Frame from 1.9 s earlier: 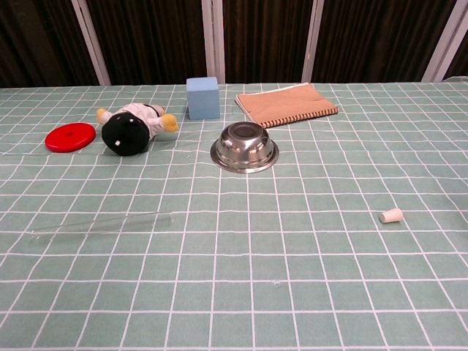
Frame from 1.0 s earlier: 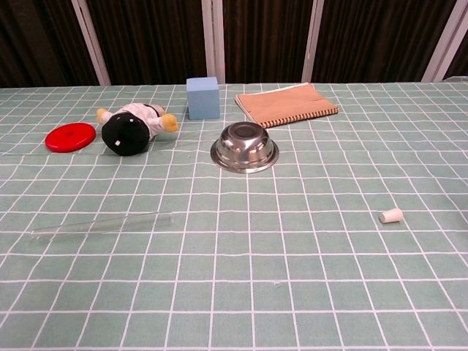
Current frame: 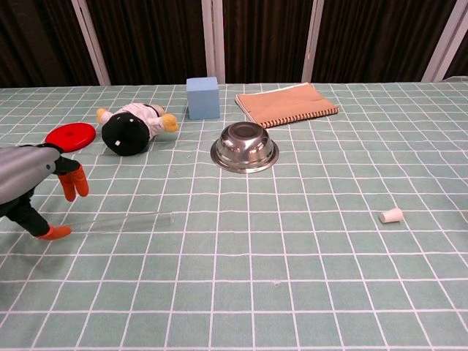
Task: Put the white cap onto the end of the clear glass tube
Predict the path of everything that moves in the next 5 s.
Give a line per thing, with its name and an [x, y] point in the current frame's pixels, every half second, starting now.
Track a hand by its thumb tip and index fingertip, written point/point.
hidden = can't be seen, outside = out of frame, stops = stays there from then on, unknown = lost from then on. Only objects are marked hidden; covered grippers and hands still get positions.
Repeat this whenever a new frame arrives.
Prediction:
clear glass tube: [102, 226] [102, 226] [102, 227] [106, 213] [110, 182] [101, 155] [106, 122] [113, 109] [121, 117] [124, 104] [120, 97]
left robot hand: [70, 230]/[71, 200] [86, 238]/[81, 219] [88, 237]/[79, 227] [92, 224]/[83, 215] [93, 195]/[86, 185] [82, 170]/[78, 160] [87, 137]/[84, 128] [94, 126]/[93, 118] [102, 132]/[101, 124] [104, 121]/[102, 115] [101, 113]/[99, 107]
right robot hand: outside outside outside outside outside outside [467, 197]/[455, 150] [425, 222]/[407, 183] [405, 217]/[398, 196] [399, 219]/[392, 200] [395, 221]/[390, 206]

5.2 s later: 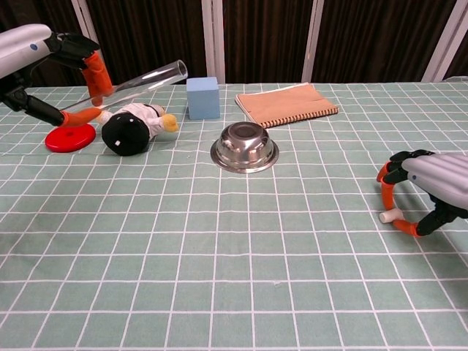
clear glass tube: [119, 94] [114, 96] [126, 105] [173, 116] [189, 115] [200, 125] [206, 126] [203, 125] stops
white cap: [391, 216] [390, 214] [386, 189] [367, 95] [332, 66] [309, 74] [300, 75] [282, 80] [272, 88] stops
left robot hand: [100, 110]/[97, 105] [94, 112]/[92, 107] [107, 124]/[104, 118] [157, 133]/[152, 129] [176, 131]/[169, 128] [189, 140]/[179, 139] [194, 141]/[184, 139] [192, 139]/[181, 138] [187, 139]/[177, 137] [189, 143]/[179, 141] [190, 142]/[180, 140]
right robot hand: [394, 222]/[389, 208] [393, 220]/[388, 208] [389, 195]/[383, 184] [370, 103]/[365, 88] [335, 73]/[331, 59] [312, 80]/[308, 67] [303, 82]/[298, 68] [286, 88]/[281, 74] [277, 95]/[272, 82] stops

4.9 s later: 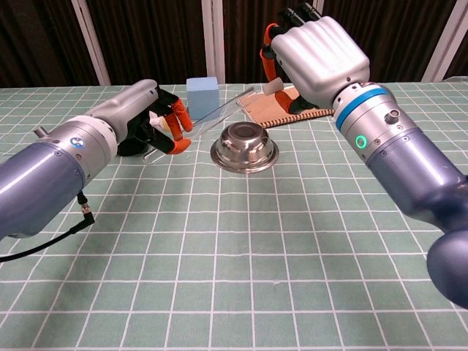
clear glass tube: [200, 127] [204, 129] [208, 129] [212, 128] [214, 126] [212, 127] [198, 146] [174, 180] [156, 191] [148, 194] [147, 200]
white cap: [273, 87] [273, 89] [271, 91] [269, 92] [270, 92] [273, 97] [263, 127] [241, 177] [221, 195] [209, 204] [209, 205]
left robot hand: [189, 141]/[179, 139] [192, 144]/[182, 142] [197, 144]/[186, 142] [199, 143]/[189, 142] [202, 141]/[191, 140] [199, 142]/[188, 140] [184, 159]/[174, 155] [159, 188]/[152, 180] [142, 195]/[138, 185] [120, 190]/[124, 169] [67, 177]/[87, 109]
right robot hand: [278, 94]/[272, 80] [277, 96]/[271, 83] [275, 98]/[269, 84] [274, 99]/[267, 86] [276, 99]/[262, 74] [298, 99]/[266, 36] [328, 92]/[299, 26] [342, 80]/[316, 12] [347, 84]/[321, 15] [368, 97]/[344, 28] [439, 119]/[425, 49]

